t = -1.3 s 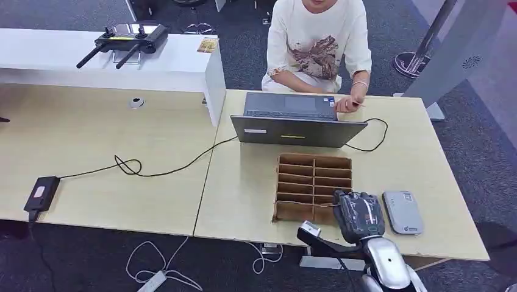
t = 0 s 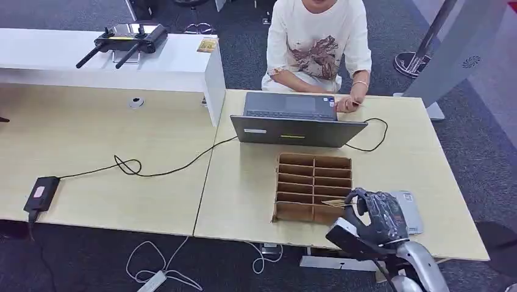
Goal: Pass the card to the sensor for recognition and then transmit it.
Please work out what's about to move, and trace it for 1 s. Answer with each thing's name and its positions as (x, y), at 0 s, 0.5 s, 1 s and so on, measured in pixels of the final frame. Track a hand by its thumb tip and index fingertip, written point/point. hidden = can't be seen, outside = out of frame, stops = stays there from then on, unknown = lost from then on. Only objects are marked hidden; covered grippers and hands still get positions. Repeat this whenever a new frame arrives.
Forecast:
yellow card: (337, 203) (331, 198) (324, 181)
right robot hand: (347, 207)/(347, 201) (344, 203)/(343, 196) (338, 188)/(337, 180)

